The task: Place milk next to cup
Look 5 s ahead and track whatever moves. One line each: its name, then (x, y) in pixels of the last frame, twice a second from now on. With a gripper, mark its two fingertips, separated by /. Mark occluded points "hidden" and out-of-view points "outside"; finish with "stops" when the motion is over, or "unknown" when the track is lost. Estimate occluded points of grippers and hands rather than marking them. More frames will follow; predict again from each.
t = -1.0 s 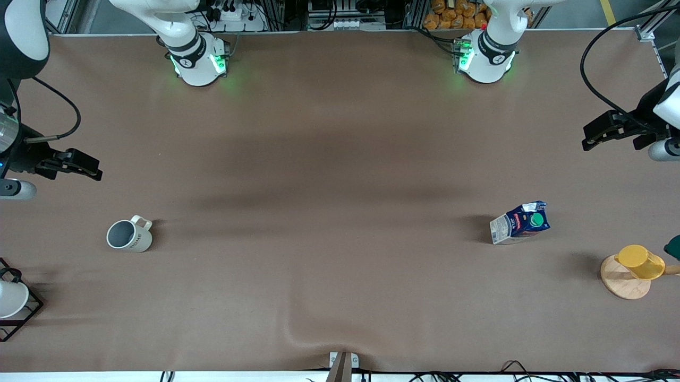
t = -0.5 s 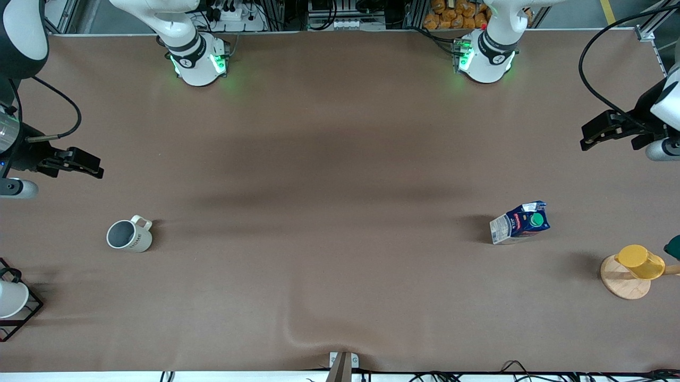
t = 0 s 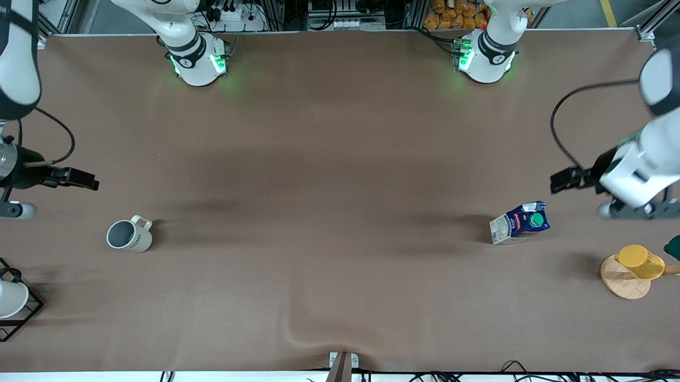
grey-white mug: (130, 235) (130, 235) (132, 235) (139, 235) (147, 235) (184, 234) (247, 228) (297, 221) (331, 217) (341, 214) (345, 211)
blue and white milk carton: (520, 223) (520, 223) (520, 223) (520, 223) (520, 223) (520, 223) (521, 224) (522, 224) (521, 221) (507, 212) (483, 196)
robot's left gripper: (553, 190)/(594, 190) (533, 220)/(569, 220) (524, 224)/(559, 223) (517, 224)/(551, 224) (519, 223)/(553, 222) (519, 223)/(551, 222) (521, 222)/(546, 221) (526, 220)/(542, 220) (525, 216)/(540, 216) (512, 205)/(528, 205) (490, 187)/(506, 187)
robot's right gripper: (58, 184)/(96, 186) (51, 212)/(83, 212) (77, 230)/(104, 229) (102, 239)/(119, 238) (120, 240)/(122, 240) (163, 232)/(164, 233) (232, 220)/(233, 221) (290, 213)/(291, 214) (321, 210)/(321, 210) (329, 205)/(330, 206) (327, 202)/(336, 210)

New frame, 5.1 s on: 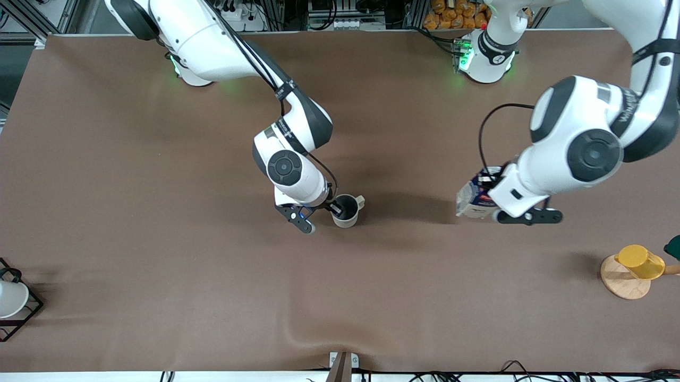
blue and white milk carton: (480, 194) (432, 178) (392, 164) (364, 160) (355, 169) (351, 172) stops
robot's left gripper: (485, 185)/(501, 185) (429, 163)/(446, 161) (388, 147)/(404, 145) (356, 144)/(371, 143) (346, 155)/(359, 154) (343, 160)/(357, 159) (333, 164)/(364, 161) (349, 159)/(384, 153) (495, 167)/(538, 162) (550, 170)/(592, 162) (569, 156)/(612, 149)
robot's right gripper: (325, 200)/(337, 210) (279, 190)/(304, 212) (171, 205)/(202, 220) (80, 208)/(115, 217) (49, 186)/(86, 194) (45, 152)/(83, 160) (44, 154)/(82, 161) (37, 157)/(76, 164) (35, 154)/(75, 162) (31, 151)/(71, 159) (31, 149)/(71, 157)

